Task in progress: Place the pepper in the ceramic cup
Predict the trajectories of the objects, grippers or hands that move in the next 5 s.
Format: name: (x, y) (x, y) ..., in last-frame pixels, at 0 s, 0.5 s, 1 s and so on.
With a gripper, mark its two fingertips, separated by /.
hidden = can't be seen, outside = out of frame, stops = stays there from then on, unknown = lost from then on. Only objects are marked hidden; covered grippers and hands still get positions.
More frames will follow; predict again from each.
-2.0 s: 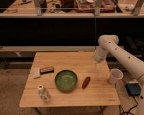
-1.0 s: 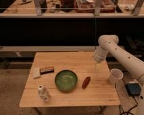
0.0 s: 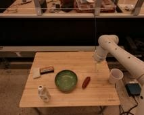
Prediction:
robot's right gripper: (95, 71)/(90, 59) (96, 73)/(90, 60) (96, 78)/(87, 65) (94, 80)/(84, 69) (94, 82)/(82, 72) (94, 81)/(82, 71) (93, 81)/(82, 72) (93, 83)/(82, 73) (93, 84)/(82, 74) (93, 83)/(81, 74) (93, 82)/(81, 74)

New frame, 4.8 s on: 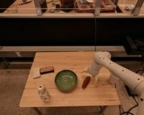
dark red pepper: (86, 83) (86, 83) (86, 83) (86, 83) (86, 83) (86, 83) (86, 82) (87, 81) (88, 79) (91, 76) (96, 71)
robot's right gripper: (93, 82)/(81, 74) (92, 82)/(80, 73) (92, 82)/(80, 74) (92, 83)/(80, 75) (90, 83)/(81, 77) (89, 82)/(83, 78) (90, 81)/(83, 77) (91, 80)/(84, 75) (92, 78)/(85, 74) (96, 75)/(88, 71) (100, 71)/(93, 66)

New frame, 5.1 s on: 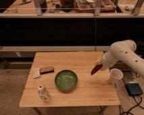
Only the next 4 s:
dark red pepper: (97, 69) (108, 64) (114, 64) (119, 69) (124, 73) (127, 72) (127, 72) (125, 71) (123, 70)
robot's right gripper: (101, 70)/(94, 64) (112, 65)/(105, 59) (119, 66)/(111, 59) (123, 70)/(115, 63) (130, 74)/(122, 67) (133, 72)/(125, 67) (134, 72)/(126, 67) (132, 71)/(124, 67) (130, 70)/(122, 64)

